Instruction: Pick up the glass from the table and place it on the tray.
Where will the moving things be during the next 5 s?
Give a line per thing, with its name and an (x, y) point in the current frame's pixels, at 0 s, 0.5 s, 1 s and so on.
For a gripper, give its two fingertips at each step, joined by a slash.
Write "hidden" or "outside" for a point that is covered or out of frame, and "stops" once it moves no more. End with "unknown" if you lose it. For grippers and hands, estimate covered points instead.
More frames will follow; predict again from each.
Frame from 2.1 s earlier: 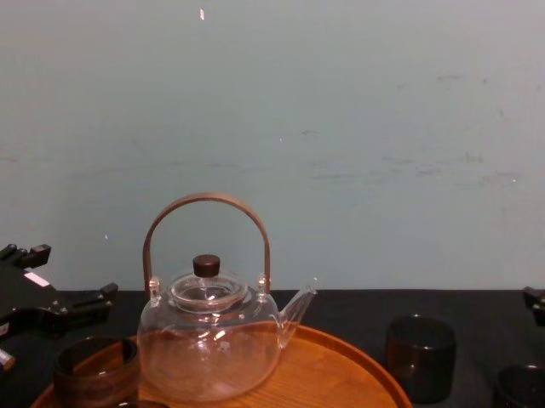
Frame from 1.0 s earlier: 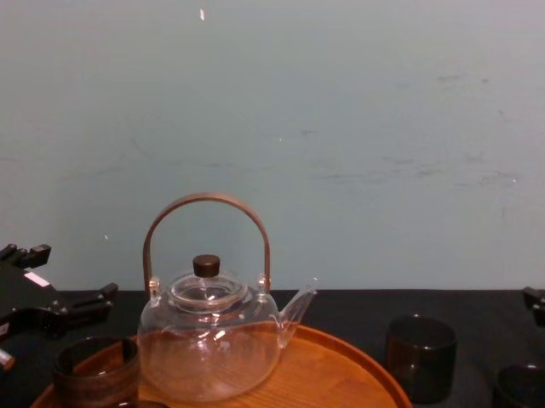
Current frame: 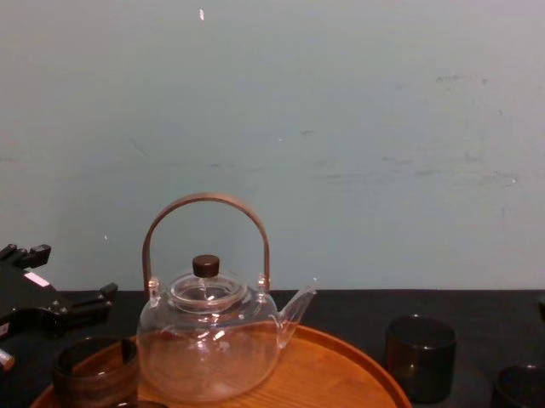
dark tinted glass: (526, 400) (526, 400) (526, 400) (526, 400) (526, 400) (526, 400) (526, 399) (523, 397) (519, 394) (515, 392) (459, 384)
right gripper: (542, 307)/(543, 269) (529, 348)/(543, 307) (519, 381)/(543, 337) outside outside outside outside outside outside (494, 406)/(533, 381) (431, 406)/(470, 367)

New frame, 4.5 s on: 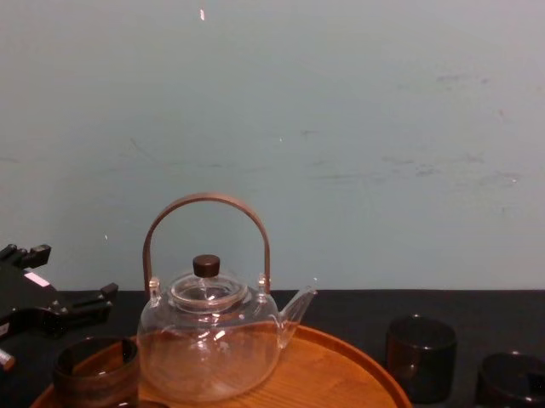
dark tinted glass: (515, 392) (459, 384) (405, 383) (354, 391) (302, 400) (284, 405) (280, 406) stops
right gripper: (494, 406)/(533, 381) (431, 406)/(470, 367) (374, 406)/(413, 364) (325, 406)/(365, 378) (276, 406)/(316, 392) (257, 406)/(298, 405) (244, 406)/(293, 406) (246, 406)/(299, 402) (252, 406)/(309, 391) (265, 404)/(325, 364) (311, 391)/(371, 339)

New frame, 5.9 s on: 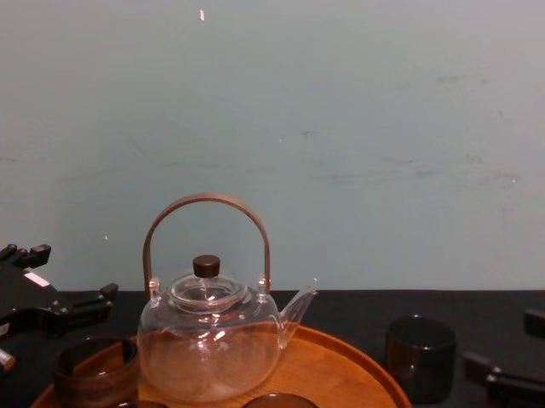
right gripper: (468, 364)/(528, 320) (486, 352)/(543, 317) (450, 352)/(507, 320) (429, 357)/(484, 325) (411, 354)/(466, 322) (401, 353)/(454, 322) (395, 353)/(447, 323) (392, 353)/(443, 323) (392, 351)/(440, 324) stops

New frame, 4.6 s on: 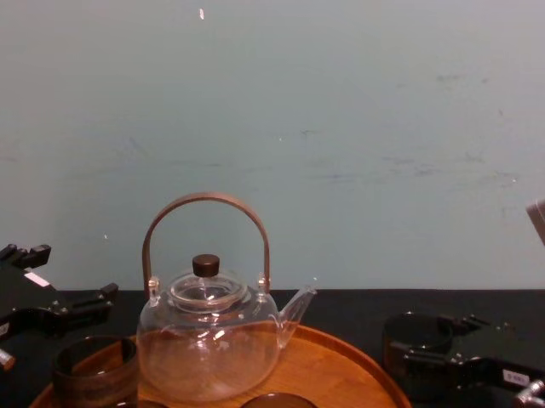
dark tinted glass: (416, 356) (419, 354) (429, 335) (418, 324) (395, 322) (374, 321) (369, 326) (354, 330) (336, 342) (331, 359) (331, 369)
right gripper: (393, 350)/(439, 325) (396, 349)/(442, 324) (406, 330)/(453, 304) (395, 320)/(443, 291) (372, 319)/(420, 287) (351, 319)/(400, 284) (346, 323)/(393, 287) (332, 328)/(380, 292) (314, 341)/(361, 304) (308, 361)/(355, 321) (309, 370)/(357, 329)

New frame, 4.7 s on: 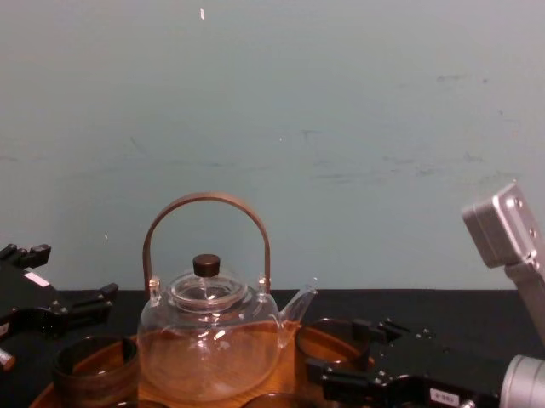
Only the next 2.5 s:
dark tinted glass: (332, 366) (330, 371) (328, 376) stops
right gripper: (309, 369)/(356, 329) (309, 370)/(357, 329) (309, 371)/(359, 329) (314, 349)/(365, 305) (362, 305)/(417, 262) (449, 294)/(509, 257)

